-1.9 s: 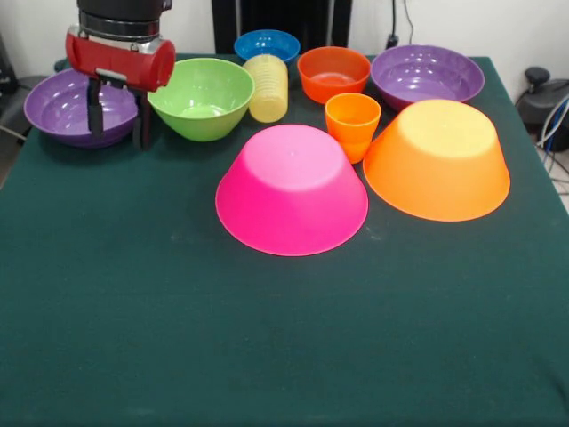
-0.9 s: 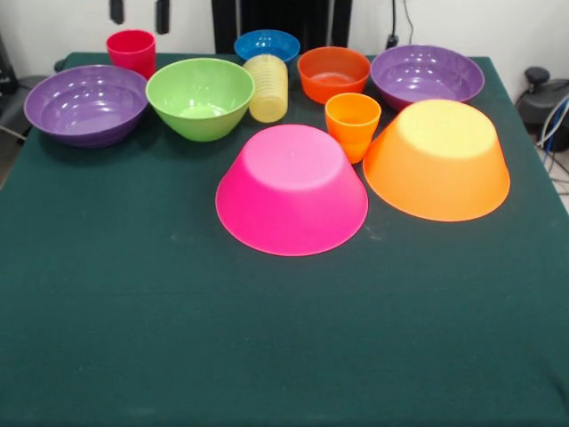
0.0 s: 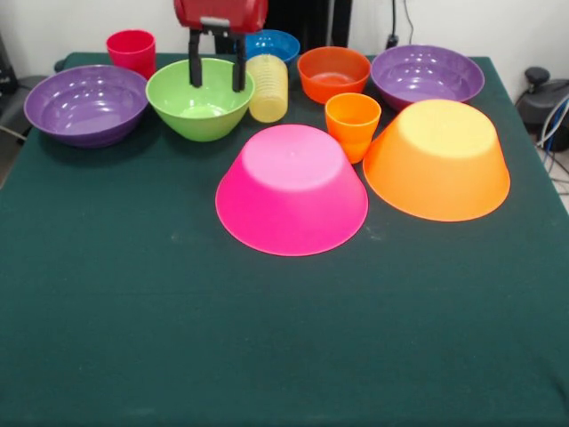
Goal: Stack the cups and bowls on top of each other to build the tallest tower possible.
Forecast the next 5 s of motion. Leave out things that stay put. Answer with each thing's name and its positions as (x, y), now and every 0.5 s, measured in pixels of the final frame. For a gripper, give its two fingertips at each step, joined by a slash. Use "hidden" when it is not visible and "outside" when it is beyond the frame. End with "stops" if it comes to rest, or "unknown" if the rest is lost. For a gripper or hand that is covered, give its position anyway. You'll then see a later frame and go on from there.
green bowl: (200, 98) (200, 98) (200, 98) (200, 99) (218, 101) (227, 102) stops
yellow ribbed cup: (267, 87) (267, 87) (267, 87) (269, 87) (280, 86) (286, 85) stops
gripper: (237, 94)/(206, 90) (247, 111)/(219, 107) (246, 105)/(219, 100) (237, 103)/(211, 96) (252, 105)/(228, 99) (258, 100)/(233, 95) (254, 89)/(228, 82) (253, 79)/(227, 71) (262, 84)/(236, 77) (272, 88)/(246, 81) (285, 98)/(259, 92)

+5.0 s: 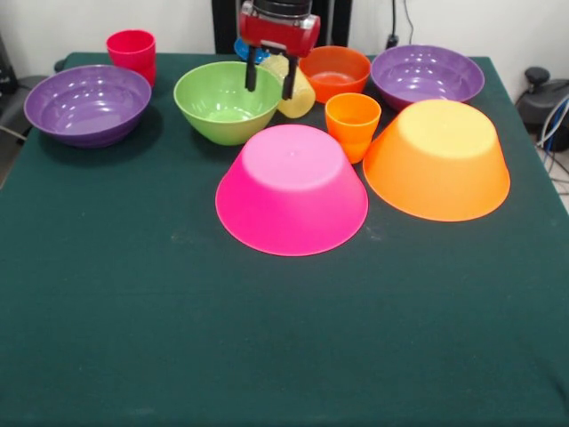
green bowl: (229, 101) (229, 101) (226, 101) (221, 95) (220, 70) (217, 56) (221, 81) (245, 94) (273, 101) (286, 104) (288, 106)
yellow ribbed cup: (287, 85) (287, 85) (288, 85) (284, 86) (281, 87) (265, 92) (252, 100) hidden hidden (262, 93) (262, 93)
gripper: (285, 98)/(258, 91) (295, 108)/(269, 102) (279, 103)/(279, 103) (273, 95)/(273, 95) (275, 66)/(275, 66) (274, 53)/(274, 53) (283, 75)/(283, 75) (314, 95)/(314, 95) (340, 100)/(340, 100) (351, 107)/(351, 107) (352, 112)/(352, 112)

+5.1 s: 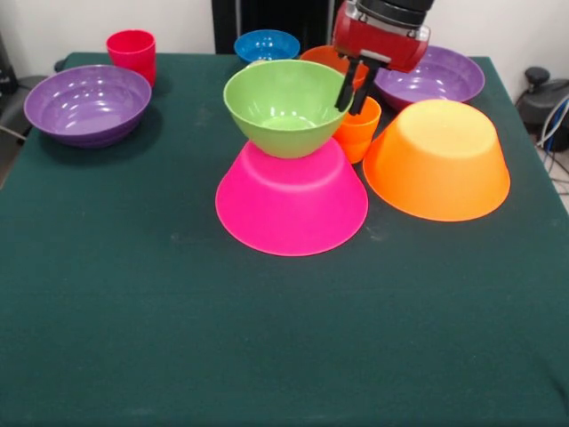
gripper: (351, 113)/(351, 113) (348, 113)/(348, 113) (350, 114)/(350, 114) (355, 116)/(355, 116) (373, 123)/(341, 112) (383, 114)/(351, 104) (395, 80)/(362, 73) (374, 54)/(341, 48) (308, 33)/(275, 26) (213, 29)/(180, 21) (143, 60)/(111, 51)

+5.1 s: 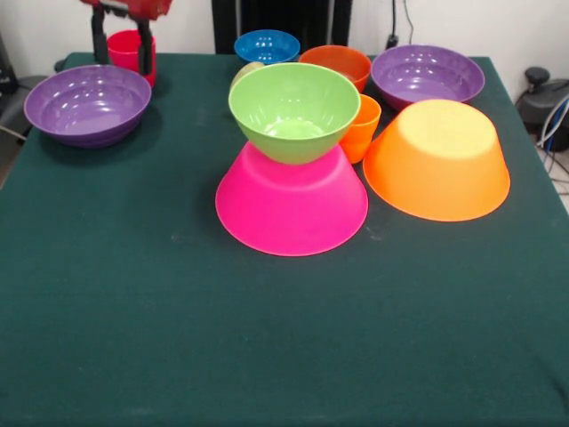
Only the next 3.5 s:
shallow purple bowl: (87, 106) (87, 106) (87, 106) (87, 106) (87, 106) (84, 105) (74, 102) (66, 101)
gripper: (141, 71)/(110, 62) (164, 107)/(136, 101) (170, 116)/(143, 112) (160, 118)/(132, 114) (152, 117)/(124, 113) (144, 114)/(119, 109) (142, 115)/(123, 110) (127, 110)/(118, 108)

